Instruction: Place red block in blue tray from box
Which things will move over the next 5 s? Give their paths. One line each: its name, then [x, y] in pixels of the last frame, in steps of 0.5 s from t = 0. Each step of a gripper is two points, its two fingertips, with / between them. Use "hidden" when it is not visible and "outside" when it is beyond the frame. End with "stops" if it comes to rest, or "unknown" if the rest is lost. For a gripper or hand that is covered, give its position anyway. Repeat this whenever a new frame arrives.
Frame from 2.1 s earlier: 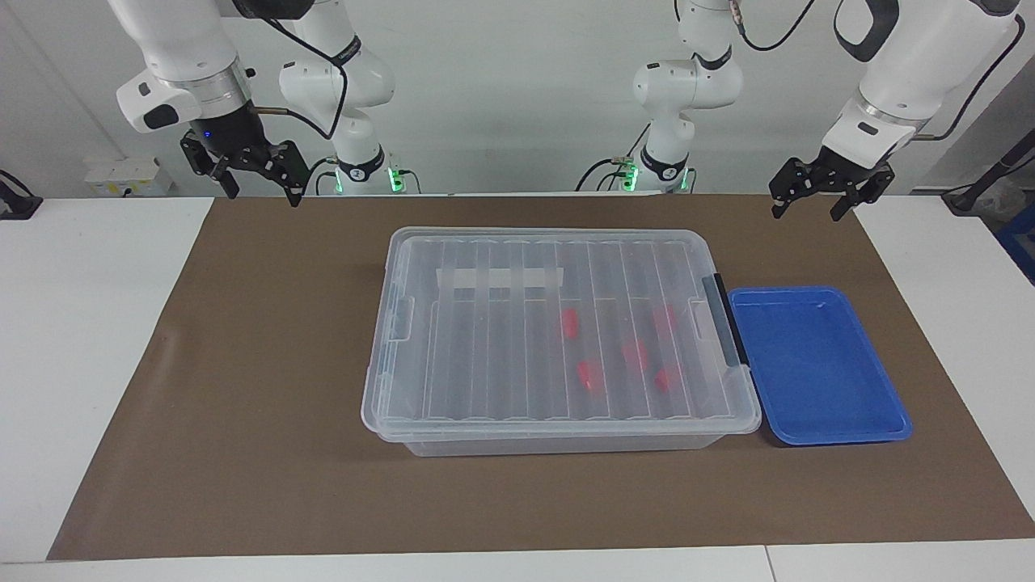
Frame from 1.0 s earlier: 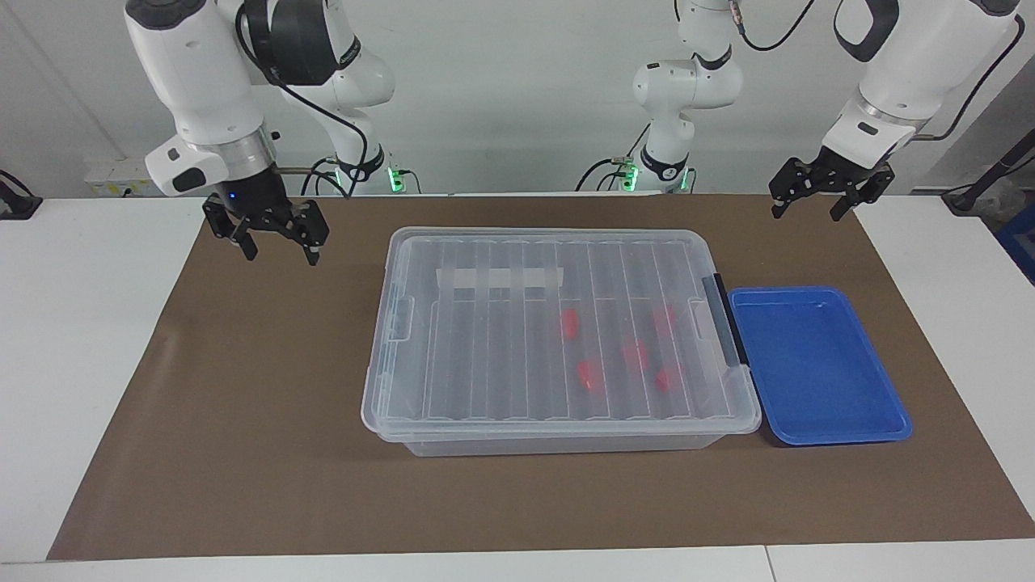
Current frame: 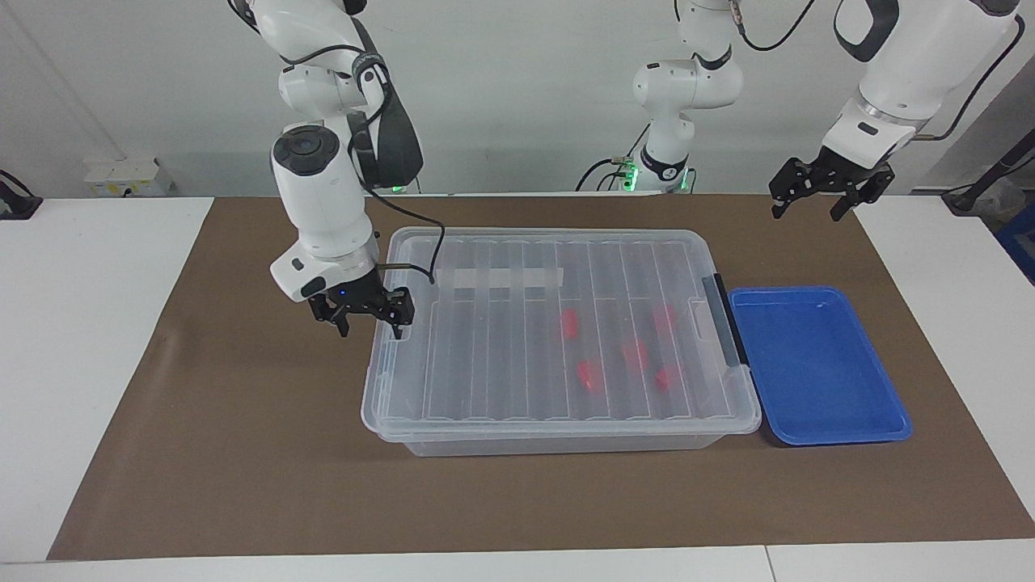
clear plastic box lid: [555, 320] [555, 320] [542, 321] [490, 323] [453, 321] [426, 320] [416, 320] stops
robot's left gripper: [780, 214]/[835, 215] [780, 214]/[835, 215] [775, 212]/[830, 215] [776, 211]/[830, 213] [709, 234]/[757, 226] [657, 286]/[699, 272] [623, 334]/[663, 320] [603, 351]/[641, 339] [613, 355]/[652, 347] [618, 359]/[644, 354] [627, 351]/[642, 348]
robot's right gripper: [346, 333]/[395, 335] [350, 325]/[399, 328] [317, 328]/[367, 329] [267, 335]/[321, 330] [232, 339]/[288, 328] [203, 341]/[260, 324] [192, 341]/[249, 324] [205, 297]/[264, 290] [226, 244]/[286, 248] [222, 217]/[280, 224] [221, 217]/[280, 224]

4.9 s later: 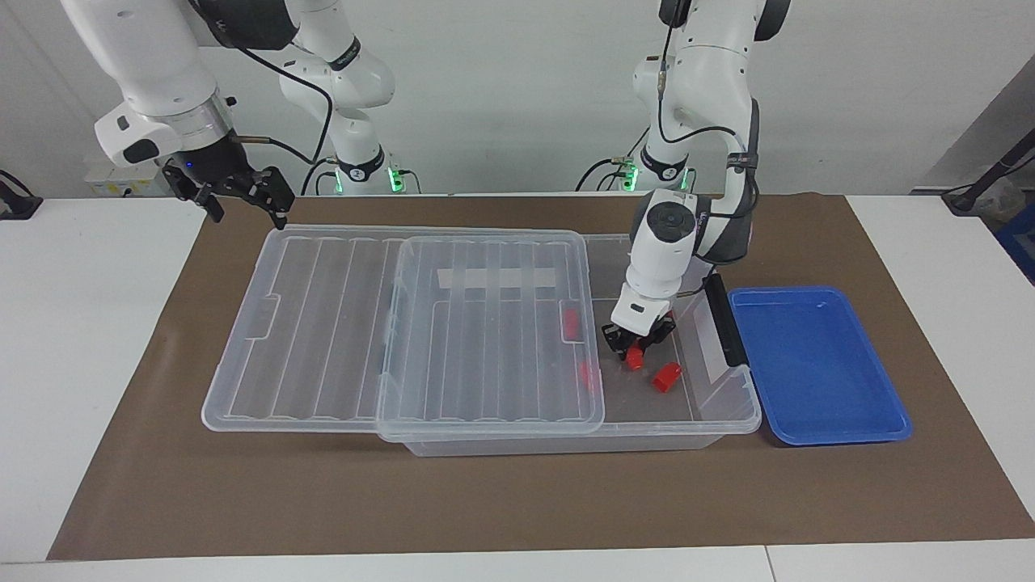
clear plastic box lid: [416, 320] [416, 320] [416, 320] [416, 320] [416, 320] [416, 320] [416, 320] [437, 320] [474, 320] [508, 320] [528, 321]
red block: [634, 356] [673, 320] [728, 288] [835, 295] [837, 324] [817, 345] [808, 353] stops
robot's left gripper: [624, 357]/[638, 354] [661, 320]/[677, 315] [754, 283]/[772, 280] [834, 299]/[852, 297] [822, 330]/[838, 328] [806, 344]/[821, 342] [798, 356]/[813, 354] [795, 356]/[815, 353] [816, 329]/[839, 327] [806, 295]/[854, 294] [827, 220]/[882, 219]
robot's right gripper: [221, 217]/[280, 224] [220, 217]/[279, 224] [212, 225]/[266, 232] [203, 259]/[210, 261] [191, 287]/[192, 287] [212, 306]/[213, 306] [231, 311]/[231, 311] [255, 315]/[256, 315] [294, 315]/[295, 315] [337, 311]/[337, 311] [361, 309]/[361, 309]

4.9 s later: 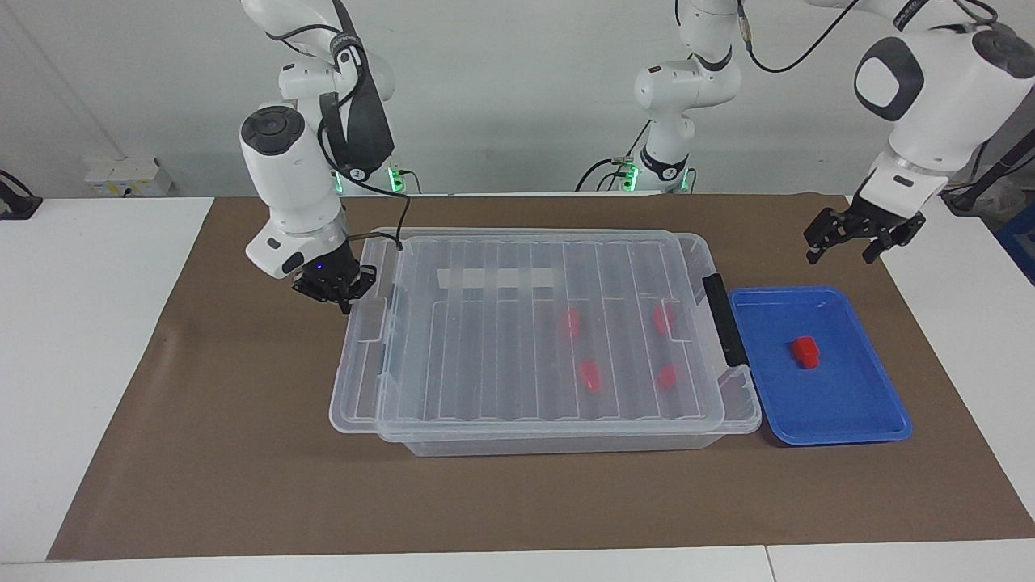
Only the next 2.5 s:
clear plastic box lid: [524, 322] [552, 320] stops
robot's right gripper: [358, 309]/[358, 309] [375, 306]/[375, 306] [365, 307]/[366, 307] [290, 268]/[316, 269] [219, 217]/[277, 224] [218, 205]/[276, 213]

